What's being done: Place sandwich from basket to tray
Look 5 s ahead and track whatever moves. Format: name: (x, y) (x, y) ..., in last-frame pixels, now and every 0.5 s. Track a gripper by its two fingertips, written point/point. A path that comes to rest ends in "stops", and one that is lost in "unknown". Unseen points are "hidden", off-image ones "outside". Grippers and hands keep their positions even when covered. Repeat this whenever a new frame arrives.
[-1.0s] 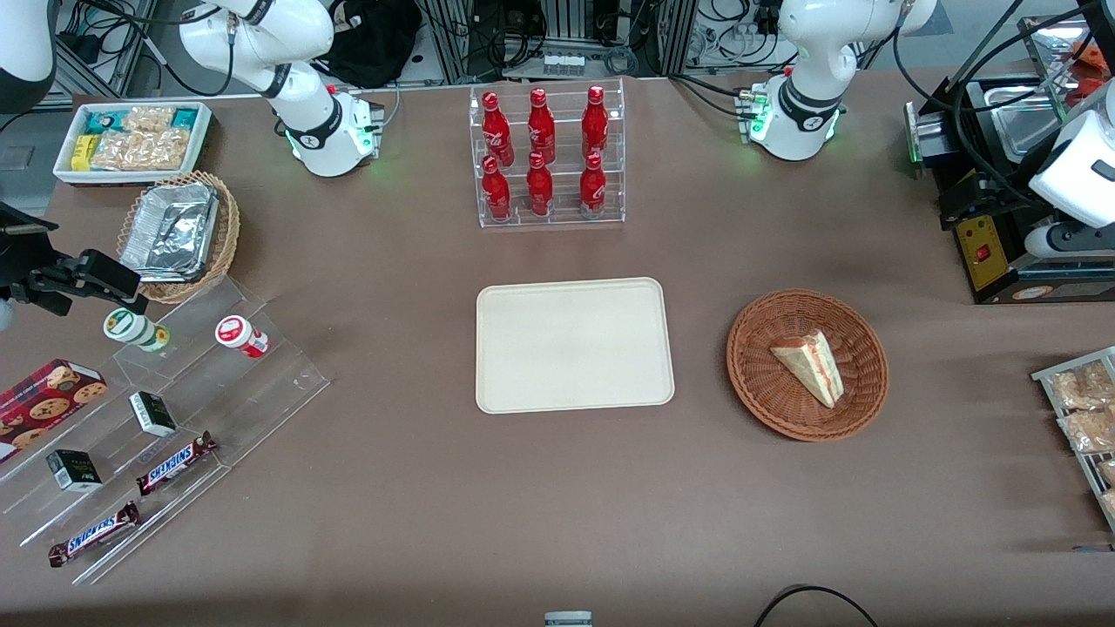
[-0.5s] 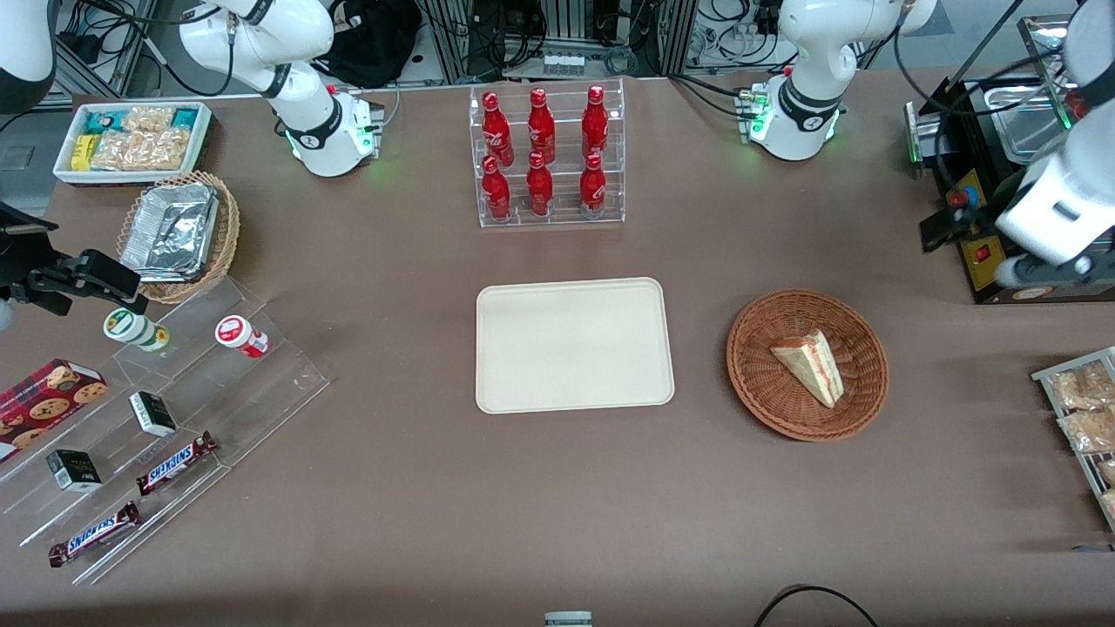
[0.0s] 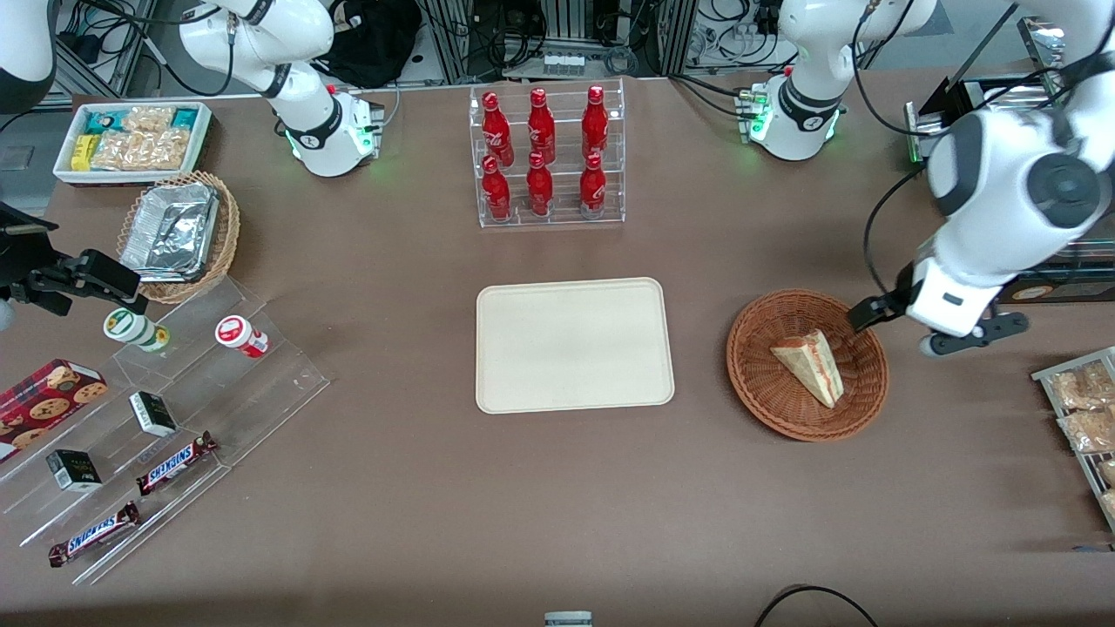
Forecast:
wedge sandwich: (810, 366) (810, 366) (810, 366) (813, 368) (790, 366) (724, 356) (659, 347) (601, 347) (581, 352) (577, 346) (575, 341)
gripper: (856, 328)/(908, 312) (815, 347)/(851, 318) (798, 363)/(832, 334) (791, 369)/(813, 349) (818, 349)/(831, 339) (755, 329)/(765, 324) (651, 314)/(661, 312) (592, 317)/(600, 316) (576, 331)/(583, 330) (568, 327)/(584, 326) (571, 330)/(620, 321)

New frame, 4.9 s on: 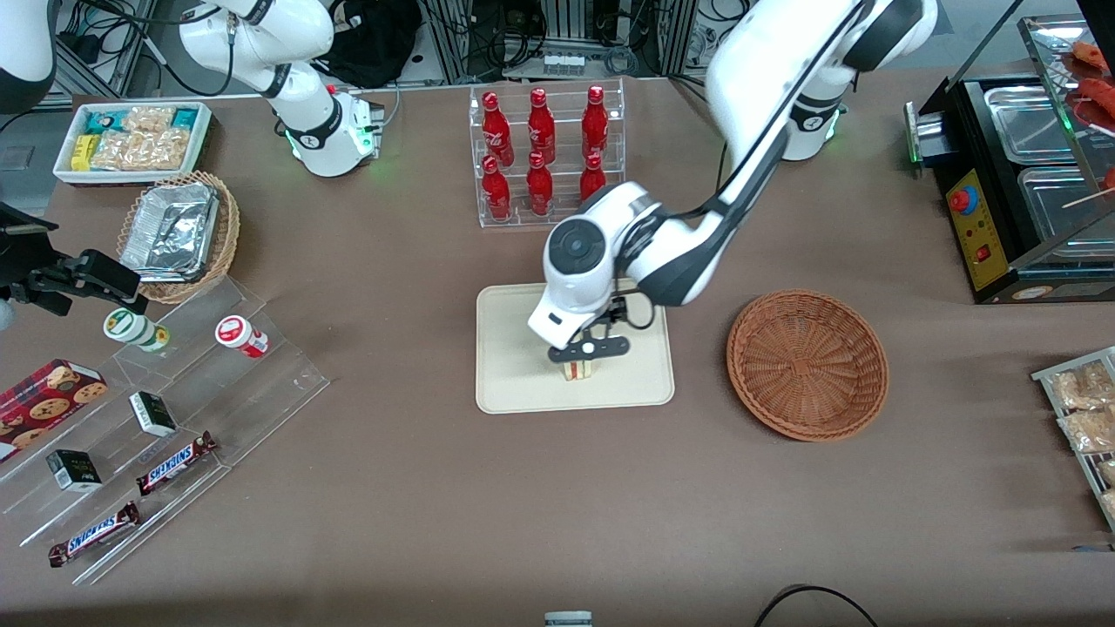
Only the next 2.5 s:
gripper: (563, 331)/(607, 325) (661, 316)/(718, 295) (818, 277)/(884, 256) (924, 236)/(997, 227) (907, 231)/(980, 228) (926, 236)/(1000, 231)

